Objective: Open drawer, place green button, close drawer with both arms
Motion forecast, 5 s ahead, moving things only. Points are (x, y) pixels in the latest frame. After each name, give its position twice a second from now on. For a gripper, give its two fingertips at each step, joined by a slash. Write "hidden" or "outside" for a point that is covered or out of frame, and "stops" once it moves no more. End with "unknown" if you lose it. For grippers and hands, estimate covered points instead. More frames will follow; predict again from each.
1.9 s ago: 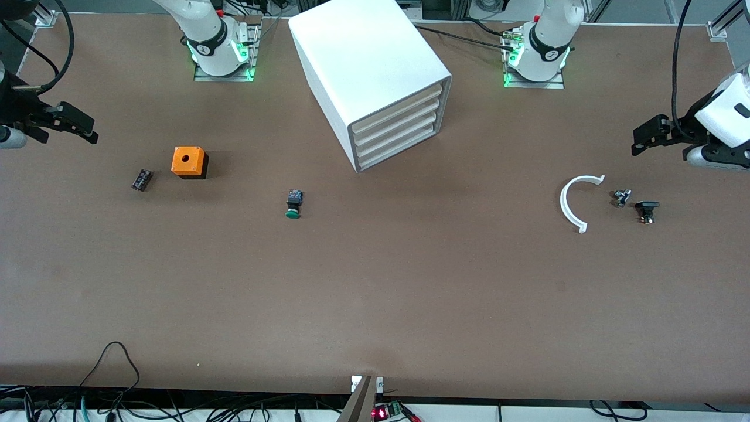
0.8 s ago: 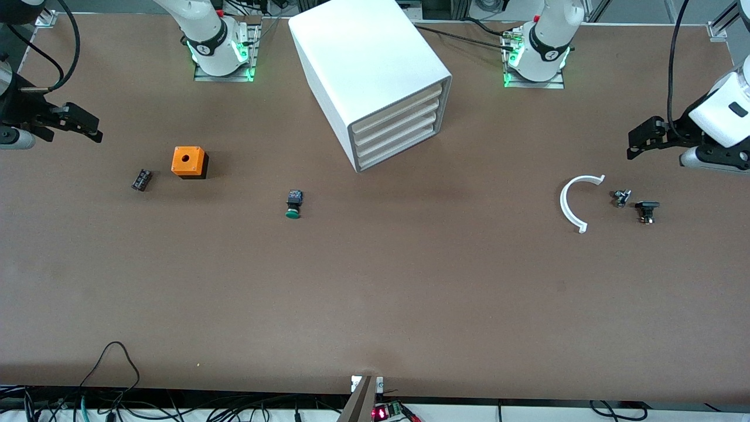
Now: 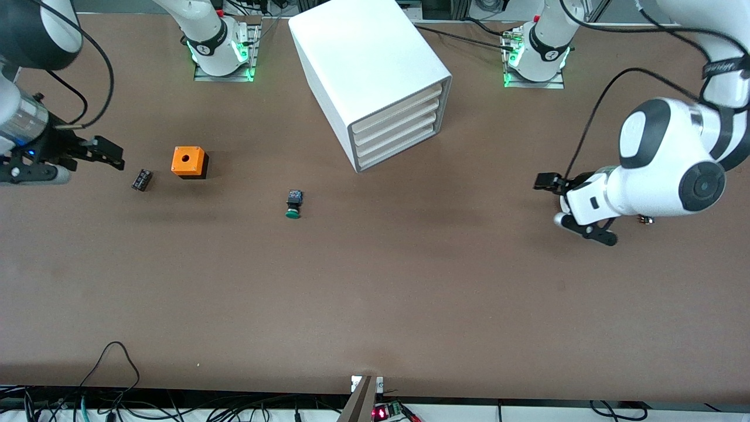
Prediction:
green push button: (294, 204) (294, 204) (294, 204) (294, 204) (294, 204) (294, 204) (294, 204) (294, 204) (294, 204) (293, 216) (293, 232)
white drawer: (382, 122) (382, 122) (382, 122) (384, 124) (387, 128) (406, 149) (416, 163) stops
robot's left gripper: (538, 185)/(570, 199) (463, 175)/(481, 185) (421, 140)/(435, 150) (404, 122)/(416, 132) (404, 124)/(408, 127) (437, 167)/(439, 169) (452, 188)/(461, 194) (503, 221)/(522, 232) (595, 192)/(625, 212) (635, 178)/(678, 189) (645, 177)/(692, 184)
robot's right gripper: (76, 166)/(119, 165) (116, 190)/(156, 187) (167, 206)/(204, 203) (206, 211)/(241, 209) (250, 213)/(283, 215) (272, 211)/(302, 214) (279, 204)/(308, 206) (280, 198)/(307, 200) (288, 200)/(301, 201) (291, 210)/(305, 210) (278, 230)/(292, 225)

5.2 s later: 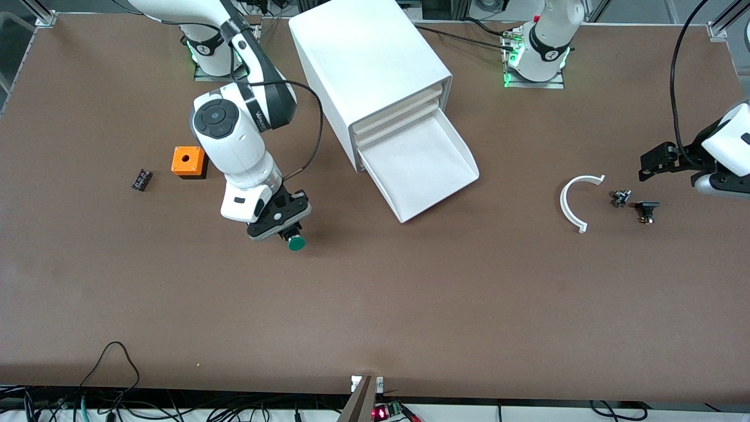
green push button: (293, 237) (352, 211) (383, 189) (405, 171) (413, 163) stops
robot's left gripper: (643, 177)/(691, 182) (641, 177)/(689, 182) (642, 177)/(691, 181) (640, 177)/(688, 182) (640, 177)/(688, 182) (640, 178)/(688, 182) (642, 178)/(690, 182) (643, 179)/(691, 182) (633, 188)/(680, 189) (535, 227)/(571, 222) (472, 233)/(502, 223)
robot's right gripper: (283, 236)/(297, 228) (338, 218)/(347, 205) (368, 196)/(370, 181) (396, 184)/(393, 171) (405, 176)/(401, 164) (413, 167)/(408, 155) (411, 170)/(406, 158) (417, 177)/(409, 153) (403, 194)/(402, 163) (316, 238)/(340, 206) (235, 260)/(275, 241)

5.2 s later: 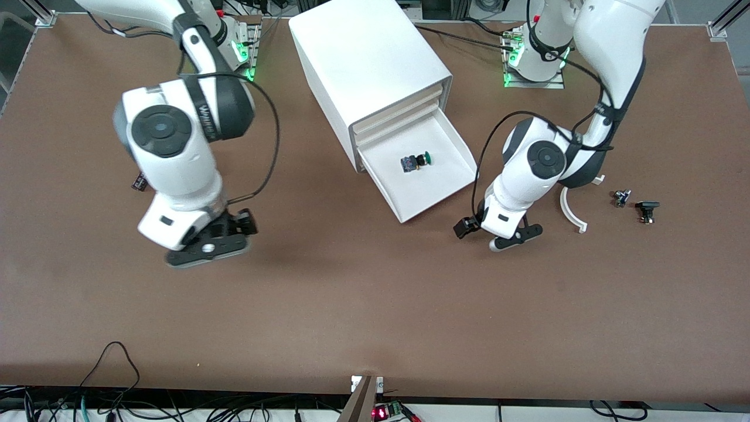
white drawer: (417, 164) (414, 161) (411, 157) (389, 130) (384, 124) stops
robot's left gripper: (459, 235)/(487, 225) (445, 225)/(473, 215) (433, 199)/(461, 192) (414, 164)/(444, 161) (406, 145)/(435, 144) (465, 197)/(496, 188) (576, 174)/(620, 172) (636, 152)/(686, 157) (641, 155)/(692, 160) stops
robot's right gripper: (194, 251)/(239, 242) (117, 210)/(161, 218) (73, 179)/(115, 191) (60, 168)/(105, 174) (66, 147)/(110, 151) (67, 149)/(111, 152) (63, 138)/(108, 141) (66, 129)/(111, 131) stops

